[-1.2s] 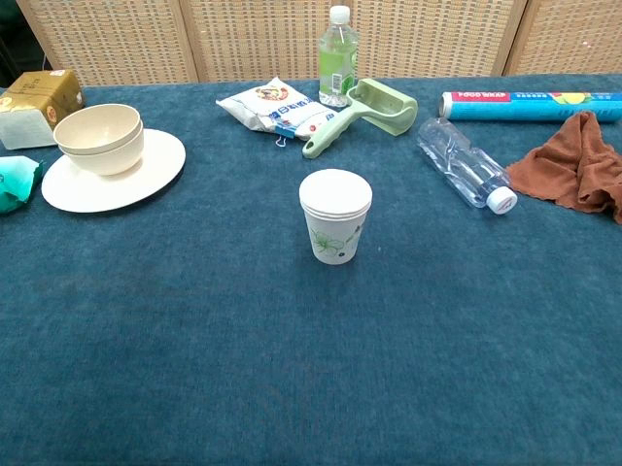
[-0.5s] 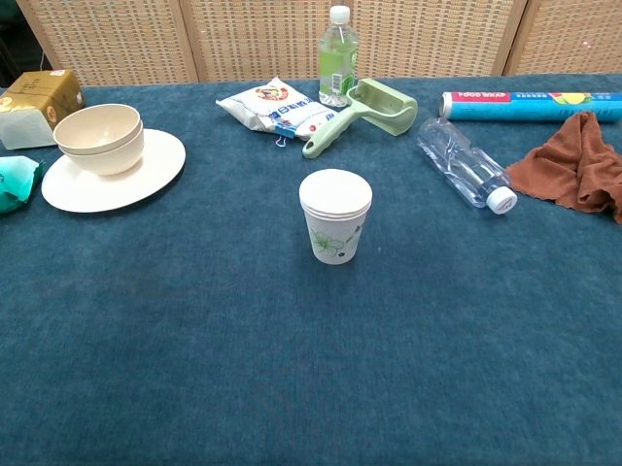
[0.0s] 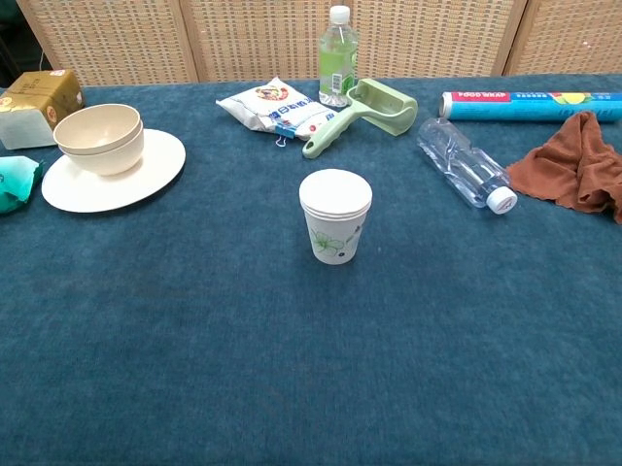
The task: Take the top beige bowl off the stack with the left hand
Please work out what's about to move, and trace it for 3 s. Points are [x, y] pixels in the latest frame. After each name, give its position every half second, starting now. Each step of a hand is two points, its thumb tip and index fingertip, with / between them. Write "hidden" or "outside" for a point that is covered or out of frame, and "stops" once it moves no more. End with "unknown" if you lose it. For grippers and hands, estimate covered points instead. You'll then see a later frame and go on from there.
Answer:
beige bowl: [99, 135] [99, 135] [99, 135] [95, 127] [88, 115] [107, 99] [144, 151]
left robot hand: outside [36, 139]/[32, 123] [57, 146]/[55, 131] [67, 146]/[65, 134] [73, 145]/[72, 135] [86, 132]/[85, 122] [114, 183]/[111, 171]

